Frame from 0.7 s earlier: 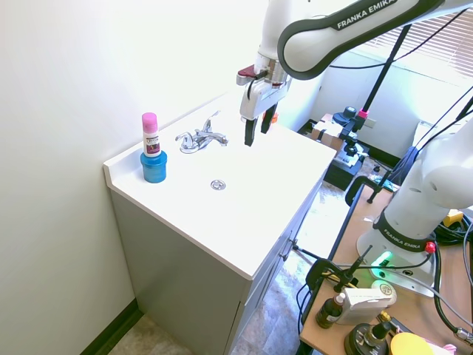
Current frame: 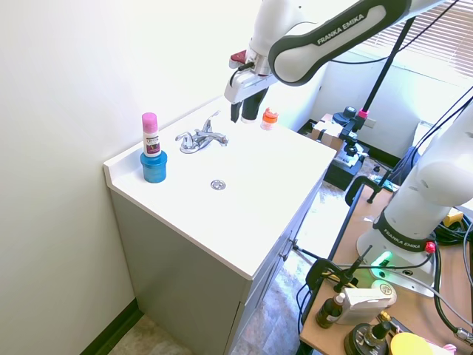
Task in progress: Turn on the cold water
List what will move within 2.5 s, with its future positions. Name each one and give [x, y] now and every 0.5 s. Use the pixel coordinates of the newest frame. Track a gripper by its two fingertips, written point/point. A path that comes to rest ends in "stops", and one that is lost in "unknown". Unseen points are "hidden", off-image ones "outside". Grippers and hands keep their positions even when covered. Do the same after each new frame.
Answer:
white robot gripper with black fingers: [234, 122]/[252, 110] [220, 107]/[240, 96] [213, 109]/[231, 97] [213, 113]/[231, 100] [216, 117]/[233, 103] [217, 122]/[232, 106]

